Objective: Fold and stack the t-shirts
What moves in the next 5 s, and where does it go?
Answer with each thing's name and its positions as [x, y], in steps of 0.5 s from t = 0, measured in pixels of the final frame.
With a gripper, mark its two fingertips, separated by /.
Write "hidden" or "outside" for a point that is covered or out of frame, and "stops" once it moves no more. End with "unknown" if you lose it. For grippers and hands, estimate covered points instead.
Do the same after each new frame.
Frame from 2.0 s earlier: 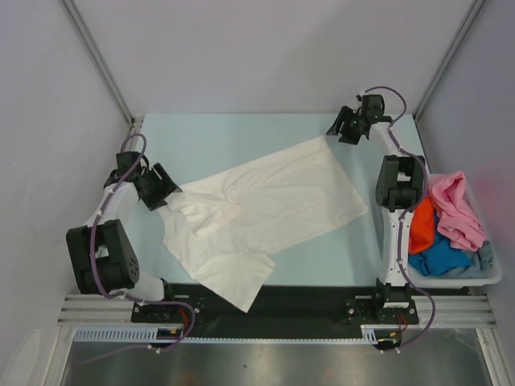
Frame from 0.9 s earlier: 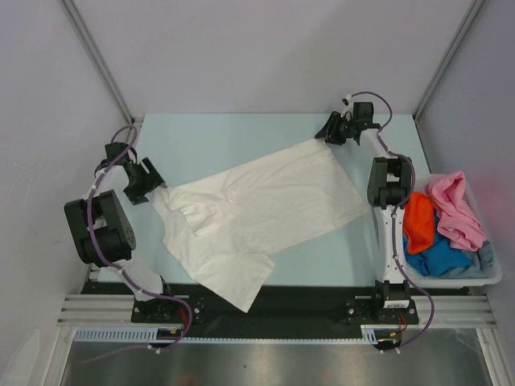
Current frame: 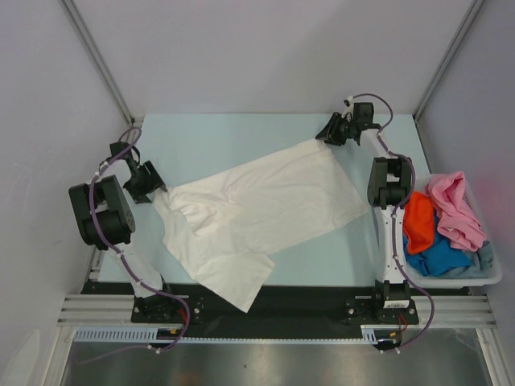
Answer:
white t-shirt: [257, 215] [257, 215] [256, 202] [257, 196] stops
robot's left gripper: [151, 200]/[165, 190] [161, 193]/[161, 193] [161, 176]/[161, 176] [154, 169]/[167, 161] [183, 188]/[193, 182] [199, 205]/[207, 200] [194, 208]/[204, 201] [197, 210]/[206, 203] [203, 205]/[205, 204] [202, 201]/[202, 201] [200, 207]/[200, 207]
robot's right gripper: [316, 138]/[321, 141] [318, 140]/[318, 140] [329, 135]/[329, 135] [333, 124]/[342, 133] [314, 122]/[324, 126] [249, 168]/[252, 169] [241, 185]/[247, 187] [241, 187]/[248, 190] [241, 187]/[246, 189] [242, 188]/[242, 188] [243, 192]/[243, 192]

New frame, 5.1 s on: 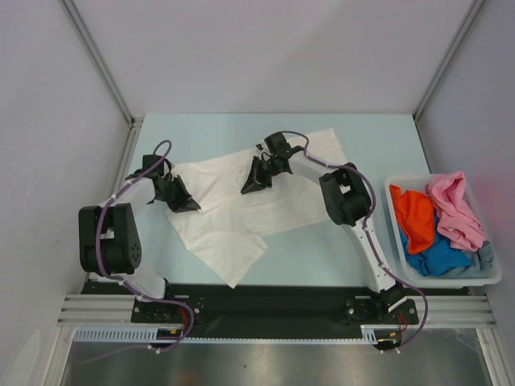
white t-shirt: [257, 196] [257, 196] [257, 196] [257, 196] [257, 196] [257, 196] [257, 196] [259, 193] [255, 182] stops
robot's left gripper: [199, 207]/[199, 207] [186, 216]/[196, 207] [169, 170]/[177, 162] [161, 164]/[173, 155] [164, 171]/[175, 162] [166, 170]/[174, 164] [169, 169]/[172, 166] [171, 164]/[171, 164] [166, 145]/[168, 142] [148, 162]/[162, 152] [178, 208]/[192, 199]
robot's right gripper: [243, 193]/[243, 193] [241, 194]/[246, 196] [285, 143]/[295, 150] [323, 122]/[336, 130] [331, 131]/[343, 138] [326, 129]/[336, 135] [327, 129]/[331, 132] [333, 128]/[333, 128] [335, 125]/[336, 126] [342, 120]/[354, 130] [322, 160]/[336, 165]

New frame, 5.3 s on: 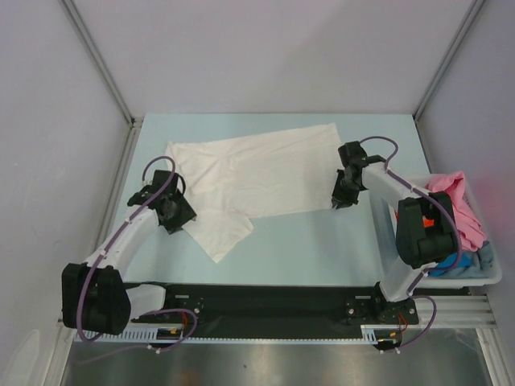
robot's left gripper: [182, 227]/[193, 219] [190, 235]/[198, 228] [191, 237]/[199, 231] [191, 237]/[199, 230] [191, 237]/[198, 231] [192, 237]/[198, 232] [192, 238]/[198, 232] [190, 241]/[199, 234] [191, 245]/[200, 238] [200, 234]/[200, 234] [193, 245]/[193, 245]
robot's right gripper: [334, 205]/[337, 206] [354, 201]/[356, 202] [357, 203]/[358, 204] [353, 201]/[356, 203] [354, 199]/[358, 201] [353, 199]/[357, 201] [354, 195]/[358, 197] [358, 196]/[358, 196] [358, 201]/[358, 201] [355, 203]/[355, 203] [362, 207]/[362, 207]

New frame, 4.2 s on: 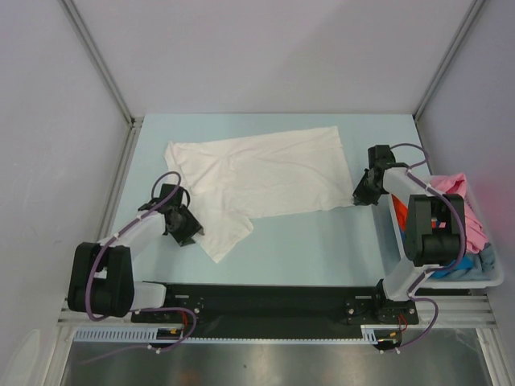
white t-shirt: [255, 183] [256, 187] [256, 191] [257, 188] [257, 179] [257, 172] stops
robot's left gripper: [194, 241]/[202, 234] [196, 237]/[196, 237] [191, 245]/[191, 245] [187, 220]/[187, 220] [185, 188]/[185, 188] [181, 177]/[181, 177] [182, 173]/[182, 173] [184, 171]/[184, 171] [183, 171]/[183, 171] [183, 174]/[183, 174] [177, 175]/[185, 170]
robot's right gripper: [356, 203]/[356, 203] [359, 205]/[359, 205] [361, 212]/[361, 212] [360, 195]/[360, 195] [354, 178]/[354, 178] [349, 163]/[349, 163] [347, 161]/[347, 161] [347, 159]/[347, 159] [346, 159]/[346, 159] [345, 159]/[345, 159] [346, 155]/[353, 158]

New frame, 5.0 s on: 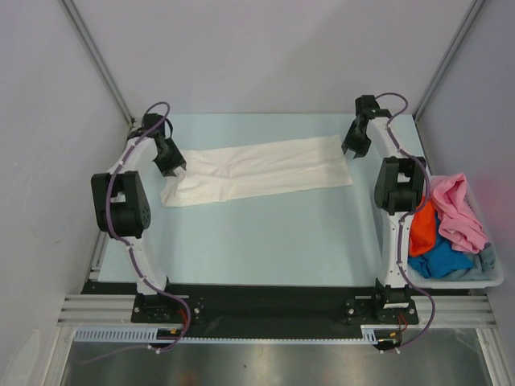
robot's left gripper: [176, 174]/[184, 169] [205, 181]/[208, 179] [201, 188]/[202, 187] [192, 195]/[193, 194] [192, 195]/[193, 194] [192, 195]/[193, 194] [183, 193]/[191, 188] [173, 189]/[185, 182] [177, 191]/[187, 183] [183, 186]/[187, 182] [186, 184]/[189, 181]
robot's right gripper: [347, 154]/[355, 157] [301, 170]/[307, 172] [281, 186]/[281, 186] [291, 188]/[291, 188] [319, 185]/[319, 185] [346, 185]/[346, 185] [306, 162]/[307, 163] [254, 175]/[261, 180] [243, 180]/[249, 185] [229, 192]/[233, 196] [227, 189]/[228, 190]

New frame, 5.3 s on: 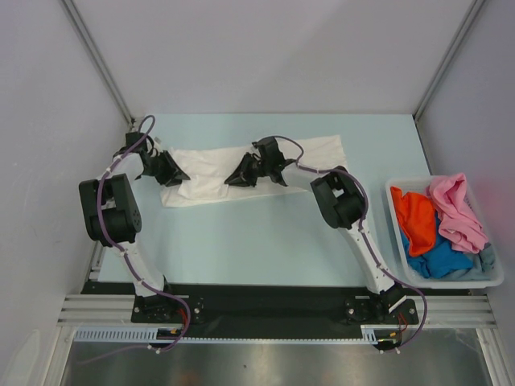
robot's left gripper: [186, 181]/[189, 178] [185, 170]/[188, 167] [182, 176]/[189, 169] [187, 179]/[193, 173] [191, 184]/[197, 179] [192, 186]/[197, 182] [189, 184]/[195, 179] [190, 183]/[196, 178] [186, 183]/[193, 178] [183, 175]/[191, 170] [181, 178]/[190, 171]
robot's right gripper: [226, 183]/[227, 183] [231, 171]/[231, 171] [244, 167]/[249, 171] [288, 153]/[293, 156] [307, 172]/[307, 172] [315, 161]/[315, 161] [331, 149]/[331, 149] [335, 163]/[335, 163] [342, 154]/[342, 154] [290, 143]/[293, 146] [237, 174]/[244, 178]

